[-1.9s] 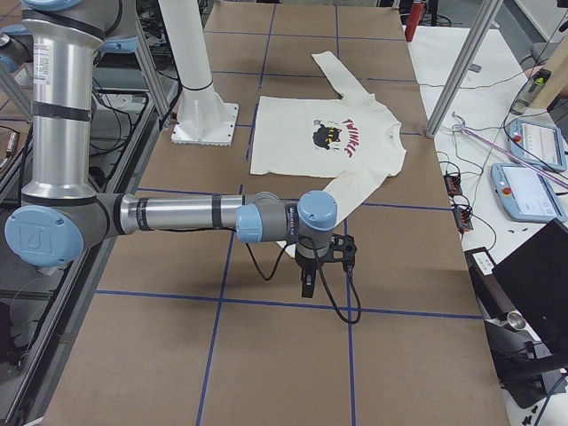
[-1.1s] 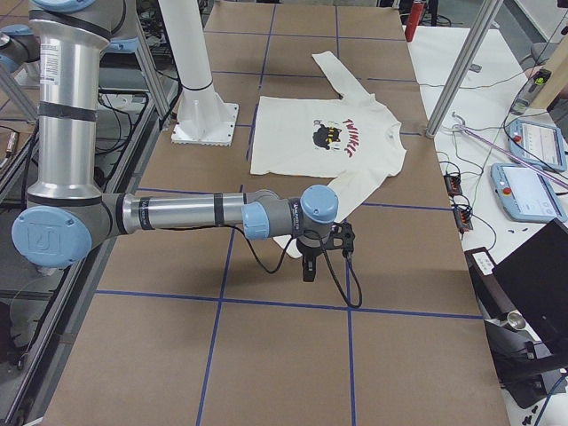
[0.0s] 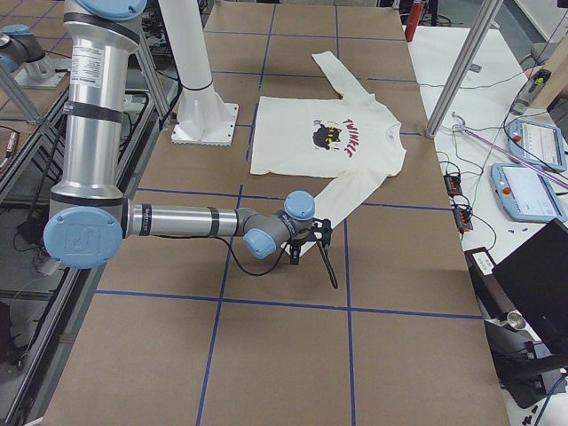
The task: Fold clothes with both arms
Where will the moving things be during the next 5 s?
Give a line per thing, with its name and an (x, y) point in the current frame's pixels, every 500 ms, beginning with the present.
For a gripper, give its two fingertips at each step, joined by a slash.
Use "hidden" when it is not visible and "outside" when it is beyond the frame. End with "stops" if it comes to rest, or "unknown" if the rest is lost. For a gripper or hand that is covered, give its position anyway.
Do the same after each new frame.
robot's left gripper: outside outside outside outside outside outside outside outside (323, 14)/(323, 19) (327, 29)/(327, 35) (330, 40)/(331, 45)
robot's right gripper: (296, 239)/(294, 260) (298, 244)/(296, 262) (297, 250)/(297, 253) (312, 204)/(311, 205) (333, 125)/(332, 126) (306, 85)/(306, 85) (294, 81)/(294, 81) (296, 81)/(296, 90) (303, 80)/(301, 97) (326, 96)/(322, 115) (343, 119)/(339, 140)

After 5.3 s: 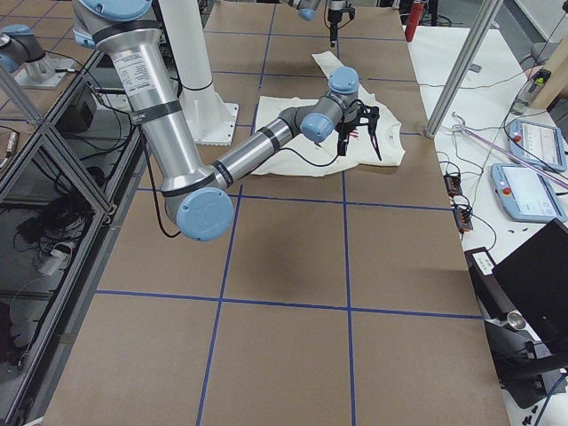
robot's left gripper: (330, 44)/(331, 49) (327, 49)/(327, 54) (326, 51)/(326, 55) (325, 52)/(326, 56) (326, 54)/(326, 55) (331, 51)/(331, 51) (324, 76)/(324, 76) (298, 126)/(298, 126) (293, 150)/(293, 150) (297, 145)/(300, 149) (307, 112)/(309, 113)
robot's right gripper: (347, 134)/(343, 155) (348, 138)/(344, 160) (346, 140)/(342, 161) (345, 139)/(341, 161) (343, 140)/(339, 162) (343, 144)/(339, 166) (345, 160)/(342, 184) (344, 168)/(342, 192) (345, 169)/(342, 193) (343, 168)/(339, 192) (313, 153)/(306, 173)

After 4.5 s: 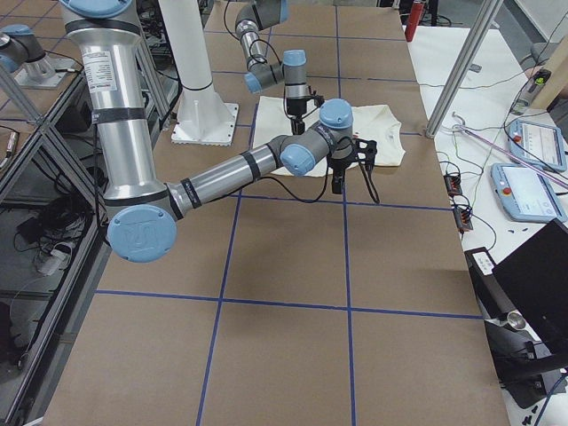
robot's left gripper: (297, 145)/(300, 148) (307, 111)/(309, 112) (314, 95)/(317, 96) (316, 94)/(318, 94) (316, 94)/(318, 94) (316, 94)/(318, 94) (315, 93)/(318, 94) (300, 87)/(303, 90) (276, 92)/(279, 97) (268, 92)/(271, 98) (263, 94)/(265, 100)
robot's right gripper: (342, 168)/(338, 191) (312, 152)/(304, 172) (279, 145)/(269, 162) (266, 159)/(254, 174) (260, 168)/(250, 179) (257, 170)/(252, 175) (255, 171)/(254, 172) (255, 166)/(255, 166) stops

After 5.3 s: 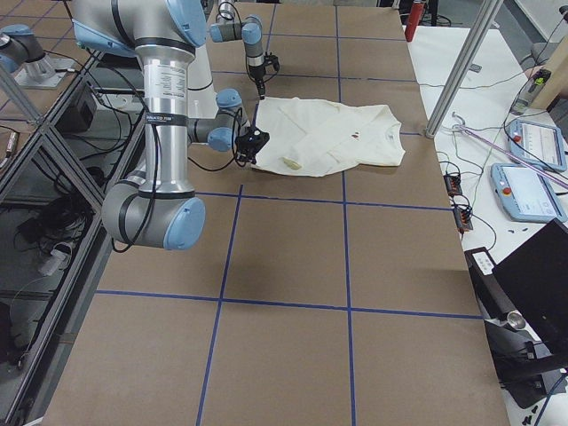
cream long-sleeve shirt: (323, 137) (323, 136) (323, 136) (326, 135) (330, 134) (341, 133) (347, 134) (351, 135) (355, 137) stops
robot's left gripper: (261, 96)/(262, 100) (258, 98)/(259, 101) (258, 97)/(258, 97) (254, 86)/(254, 86) (280, 71)/(280, 71) (319, 64)/(319, 64) (346, 73)/(346, 73) (361, 82)/(361, 82) (363, 84)/(365, 86) (364, 81)/(367, 83) (363, 75)/(367, 77)
robot's right gripper: (254, 163)/(254, 163) (254, 163)/(254, 163) (254, 163)/(254, 163) (250, 155)/(250, 155) (278, 144)/(277, 144) (337, 136)/(337, 136) (374, 139)/(374, 139) (384, 150)/(384, 150) (385, 154)/(384, 155) (382, 143)/(375, 153) (344, 153)/(333, 166)

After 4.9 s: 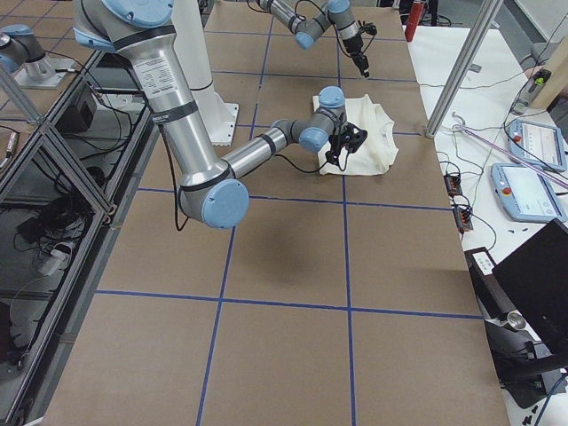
cream long-sleeve shirt: (356, 137) (355, 137) (353, 138) (351, 140) (336, 147) (303, 162) (275, 169) (275, 169) (275, 169) (276, 169) (285, 164)
robot's left gripper: (363, 76)/(367, 78) (363, 74)/(366, 76) (363, 74)/(366, 76) (363, 74)/(366, 76) (362, 75)/(365, 76) (345, 80)/(349, 81) (314, 95)/(319, 96) (300, 109)/(305, 113) (297, 115)/(302, 119) (293, 121)/(296, 123) (299, 120)/(300, 120)
robot's right gripper: (348, 151)/(338, 164) (336, 157)/(323, 170) (333, 164)/(322, 175) (323, 173)/(322, 173) (303, 171)/(302, 171) (244, 159)/(244, 159) (219, 152)/(215, 157) (266, 146)/(251, 160) (278, 151)/(263, 167) stops

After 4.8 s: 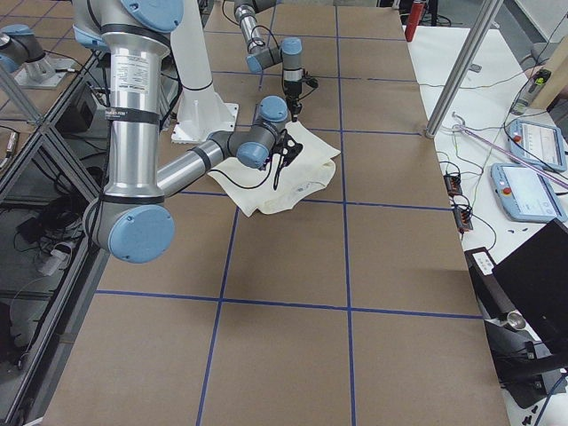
cream long-sleeve shirt: (276, 169) (298, 159) (319, 148) (335, 141) stops
robot's left gripper: (293, 122)/(295, 123) (321, 110)/(321, 110) (367, 108)/(367, 108) (375, 104)/(375, 104) (354, 89)/(357, 90) (352, 89)/(355, 90) (351, 90)/(354, 90) (351, 90)/(354, 90) (351, 90)/(354, 90) (351, 90)/(354, 90) (336, 93)/(340, 94)
robot's right gripper: (279, 153)/(264, 169) (280, 149)/(266, 165) (285, 144)/(271, 161) (292, 143)/(279, 160) (286, 144)/(273, 160) (288, 143)/(273, 156) (293, 144)/(278, 156) (295, 147)/(280, 159) (293, 149)/(282, 157) (289, 150)/(287, 152) (286, 147)/(285, 148)

